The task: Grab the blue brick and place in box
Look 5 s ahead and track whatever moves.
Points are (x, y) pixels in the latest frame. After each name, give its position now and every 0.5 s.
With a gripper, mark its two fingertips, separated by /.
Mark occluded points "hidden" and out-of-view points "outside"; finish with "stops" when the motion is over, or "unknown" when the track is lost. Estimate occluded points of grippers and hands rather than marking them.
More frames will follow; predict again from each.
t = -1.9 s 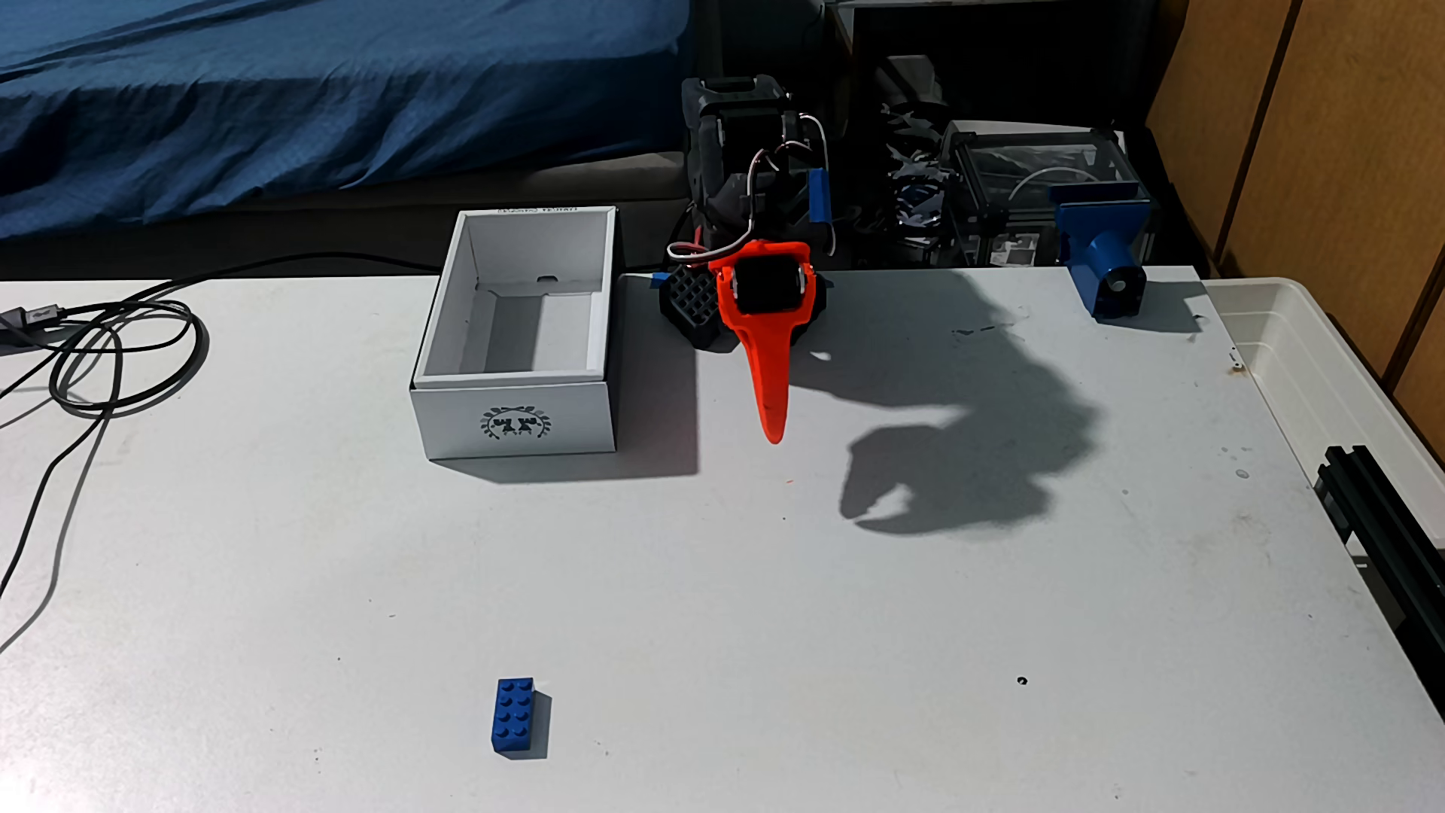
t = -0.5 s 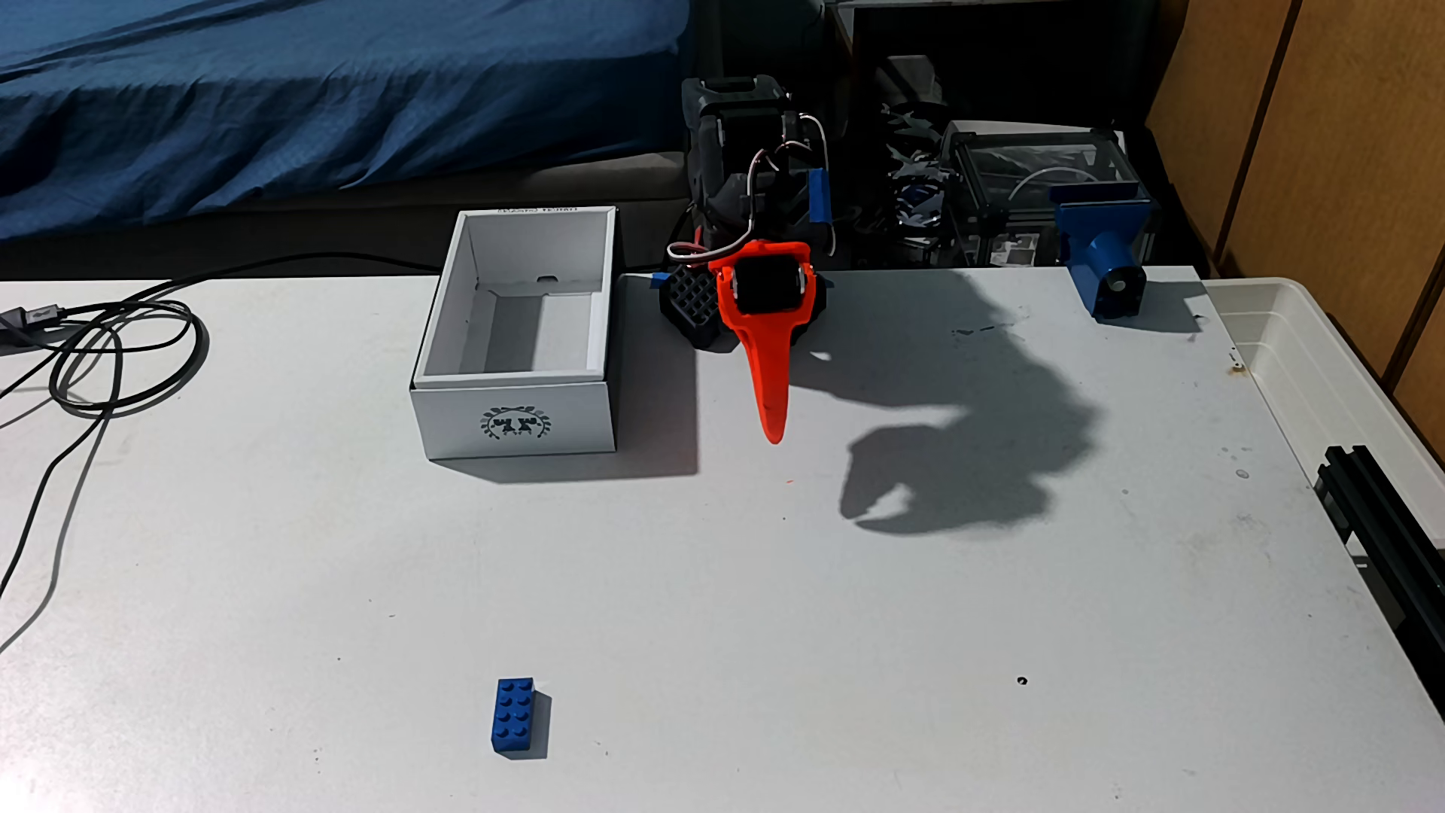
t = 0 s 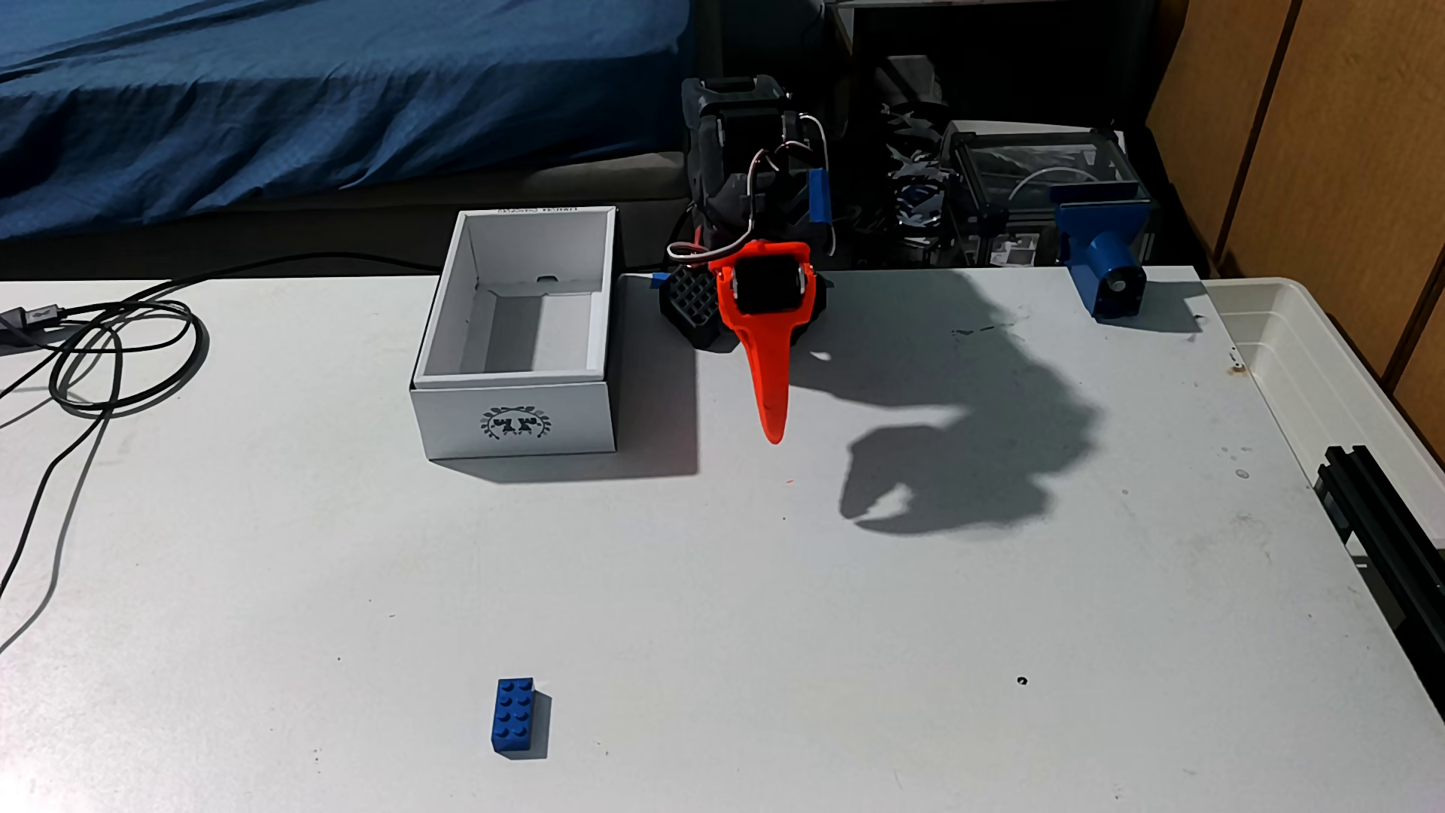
gripper: (777, 443)/(777, 443) (777, 443)/(777, 443) (777, 443)/(777, 443) (777, 443)/(777, 443) (777, 443)/(777, 443) (778, 443)/(778, 443) (789, 351)/(789, 351) (732, 224)/(732, 223) (517, 343)/(517, 343) (426, 486)/(425, 486) (419, 577)/(419, 577)

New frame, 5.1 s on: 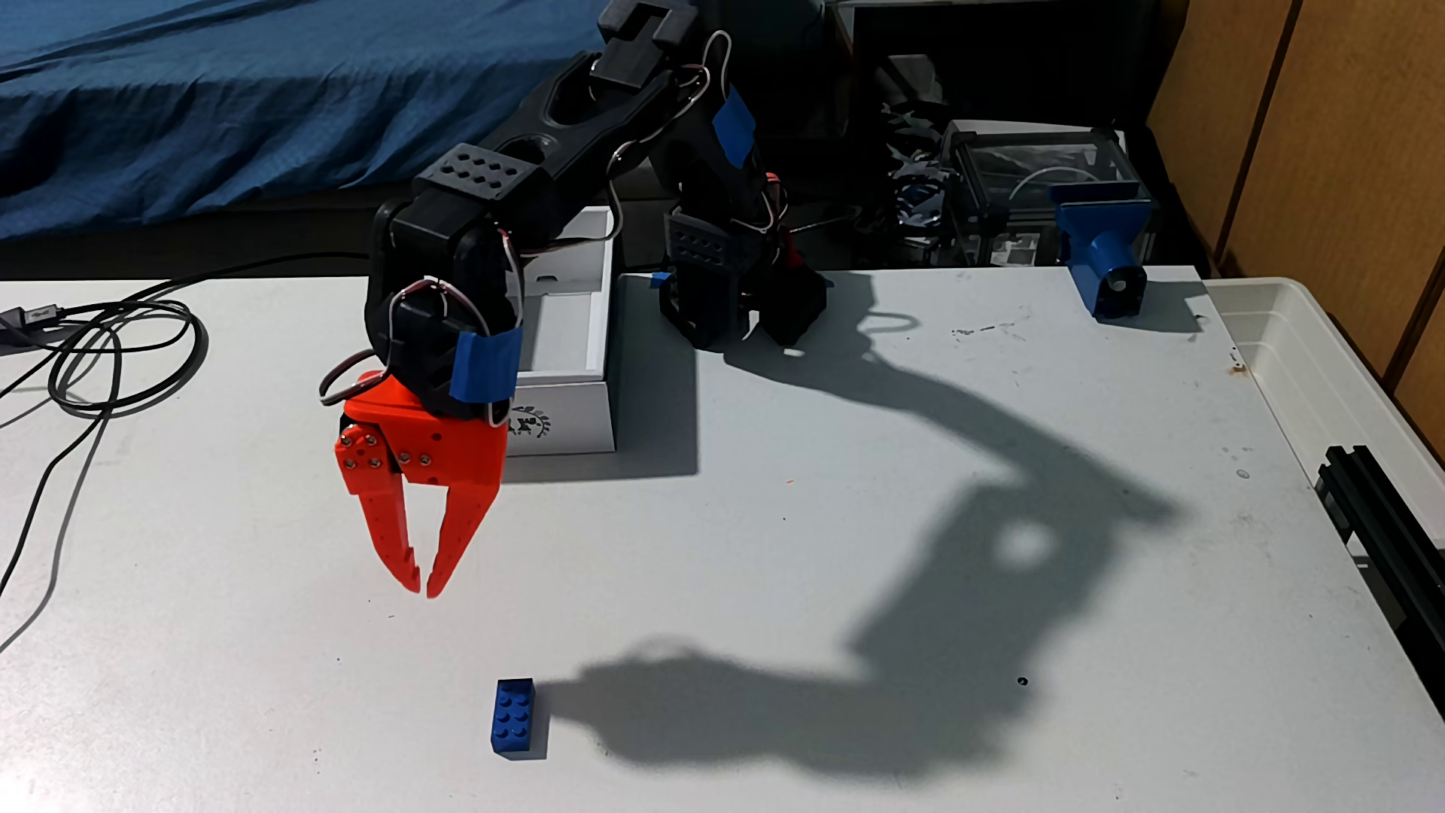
blue toy brick: (513, 714) (513, 714) (510, 732) (510, 732) (510, 732) (510, 732) (522, 731) (516, 666) (459, 498) (429, 323) (484, 291)
gripper: (424, 593)/(423, 593) (513, 660)/(471, 659) (520, 695)/(449, 689) (533, 699)/(462, 694) (568, 719)/(494, 717) (565, 746)/(492, 744) (556, 752)/(511, 750) (550, 723)/(534, 722) (481, 517)/(465, 516) (441, 323)/(425, 322) (508, 294)/(494, 293)

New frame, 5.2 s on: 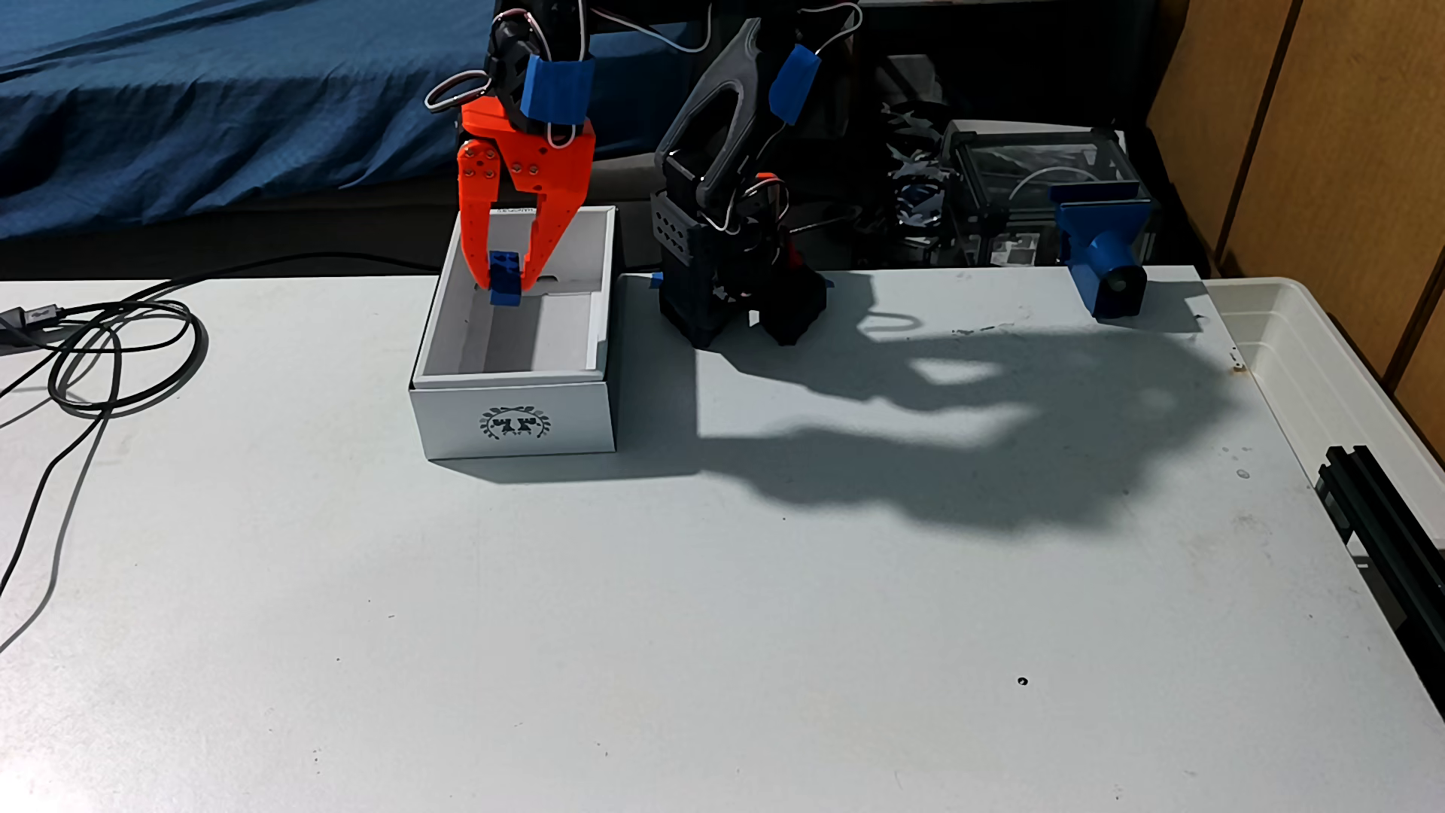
blue toy brick: (506, 278) (533, 298) hidden hidden hidden hidden hidden hidden hidden hidden hidden
gripper: (515, 294)/(501, 292) (540, 310)/(528, 311) (536, 306)/(501, 310) (490, 341)/(456, 343) (565, 320)/(536, 297) (725, 337)/(714, 309) (731, 405)/(732, 386) (735, 439)/(736, 434) stops

